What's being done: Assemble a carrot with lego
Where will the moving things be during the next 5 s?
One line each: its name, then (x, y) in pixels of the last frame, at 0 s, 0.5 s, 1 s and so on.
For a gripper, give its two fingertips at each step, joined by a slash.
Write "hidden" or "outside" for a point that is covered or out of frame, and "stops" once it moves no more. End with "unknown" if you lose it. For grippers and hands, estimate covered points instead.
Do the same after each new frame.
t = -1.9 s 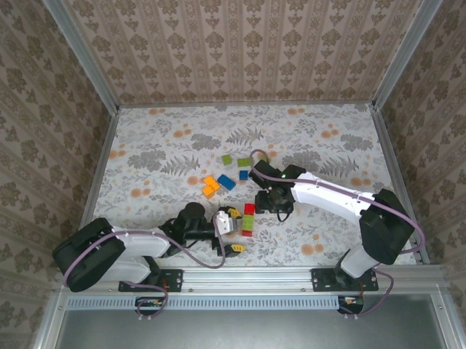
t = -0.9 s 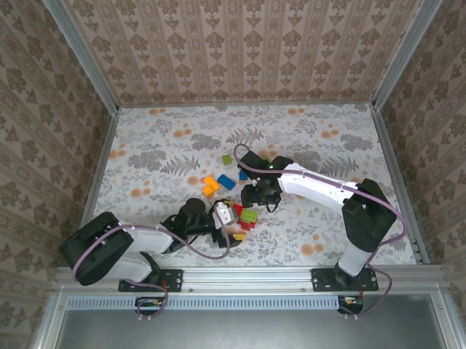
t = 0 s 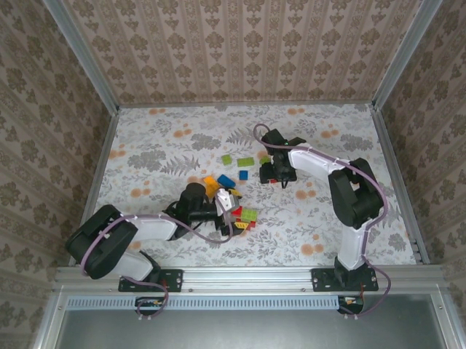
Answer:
small red lego brick: (274, 178) (274, 178) (274, 178) (275, 179) (279, 183) (280, 187) (278, 187) (275, 199) (267, 209) (263, 212) (262, 212)
robot's left gripper: (241, 198)/(247, 223) (242, 203)/(246, 228) (242, 203)/(246, 228) (242, 203)/(246, 227) (242, 204)/(245, 227) (246, 207)/(247, 224) (247, 211)/(247, 224) (248, 213)/(247, 221) (250, 212)/(250, 220) stops
robot's right gripper: (266, 180)/(284, 179) (265, 175)/(281, 174) (269, 176)/(281, 175) (271, 176)/(279, 175) (275, 182)/(284, 181) (275, 184)/(283, 184) (273, 183)/(281, 183) (273, 193)/(280, 192) (261, 204)/(268, 204) (258, 209)/(266, 209) (259, 208)/(266, 208)

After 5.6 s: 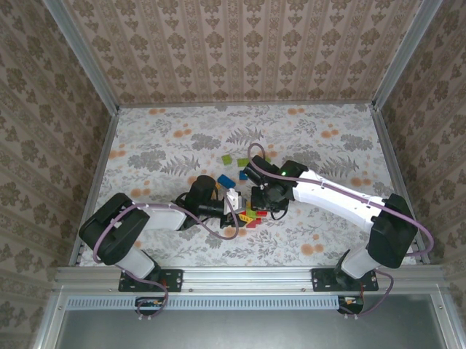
robot's left gripper: (251, 211)/(251, 219) (252, 210)/(252, 218) (252, 210)/(252, 218) (252, 209)/(252, 218) (252, 209)/(253, 218) (253, 208)/(253, 217) (249, 204)/(250, 229) (245, 199)/(247, 224) (250, 202)/(251, 220) (254, 207)/(254, 215) (251, 205)/(251, 213)
robot's right gripper: (257, 207)/(265, 208) (258, 206)/(266, 207) (259, 206)/(268, 207) (259, 206)/(268, 207) (257, 207)/(270, 207) (254, 203)/(273, 203) (269, 191)/(288, 193) (279, 198)/(297, 200) (284, 197)/(301, 200) stops

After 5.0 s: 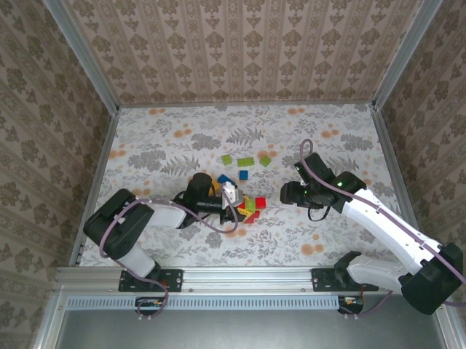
red and green lego assembly: (248, 209) (222, 177) (198, 149) (183, 140) (182, 145) (182, 151) stops
small red lego brick: (261, 203) (229, 163) (200, 131) (187, 125) (188, 132) (189, 138) (188, 138) (190, 141) stops
robot's left gripper: (250, 205)/(251, 213) (227, 175)/(230, 182) (194, 143)/(199, 144) (181, 137)/(186, 136) (178, 140)/(184, 139) (181, 150)/(186, 148) (178, 149)/(185, 146) (178, 148)/(186, 145) (173, 149)/(185, 144) (145, 131)/(168, 128) (137, 162)/(160, 152)
robot's right gripper: (285, 196)/(301, 199) (277, 190)/(292, 191) (272, 187)/(287, 187) (266, 188)/(281, 188) (264, 188)/(278, 189) (264, 190)/(278, 190) (264, 191)/(278, 191) (264, 191)/(278, 191) (264, 191)/(277, 191) (239, 204)/(253, 197) (209, 197)/(223, 186)

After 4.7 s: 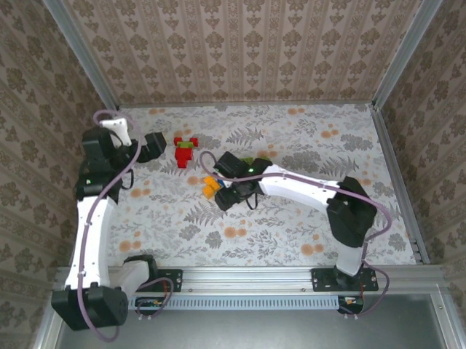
small orange lego brick: (208, 192) hidden hidden hidden hidden hidden hidden (240, 215) stops
robot's left gripper: (136, 141)/(161, 136) (135, 164)/(158, 153) (136, 164)/(158, 153) (137, 165)/(160, 154) stops
robot's right gripper: (224, 202)/(238, 193) (205, 196)/(218, 186) (205, 197)/(216, 188) (210, 197)/(216, 191) (236, 212)/(243, 206) (238, 220)/(246, 213) (233, 217)/(246, 206) (218, 189)/(230, 177) (225, 185)/(237, 174) (225, 189)/(236, 179) (226, 189)/(234, 181)

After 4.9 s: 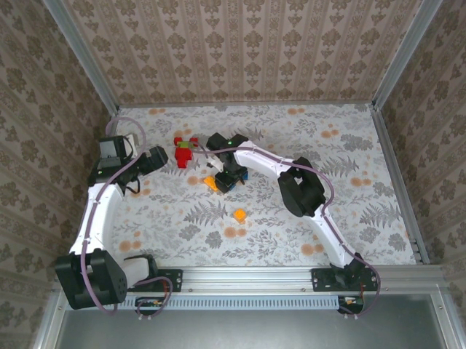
robot's right gripper: (226, 189)/(234, 181) (227, 188)/(232, 182) (241, 195)/(247, 190) (242, 214)/(247, 209) (241, 217)/(247, 212) (240, 218)/(246, 213) (238, 218)/(244, 213) (238, 219)/(244, 213) (241, 222)/(247, 216) (240, 222)/(245, 216) (238, 221)/(243, 215)

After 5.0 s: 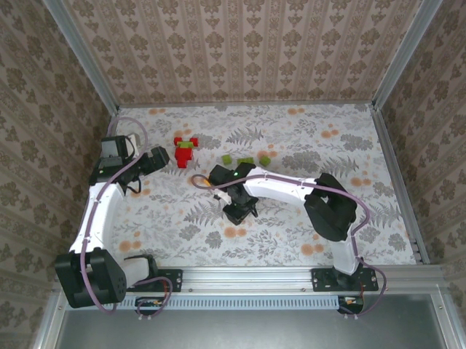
robot's right gripper: (238, 220)/(243, 215) (234, 218)/(239, 212) (246, 224)/(251, 218) (246, 227)/(254, 217) (228, 213)/(239, 199) (211, 193)/(223, 180) (206, 188)/(218, 177) (206, 187)/(215, 180) (207, 188)/(215, 181) (208, 186)/(214, 181) (218, 184)/(224, 179)

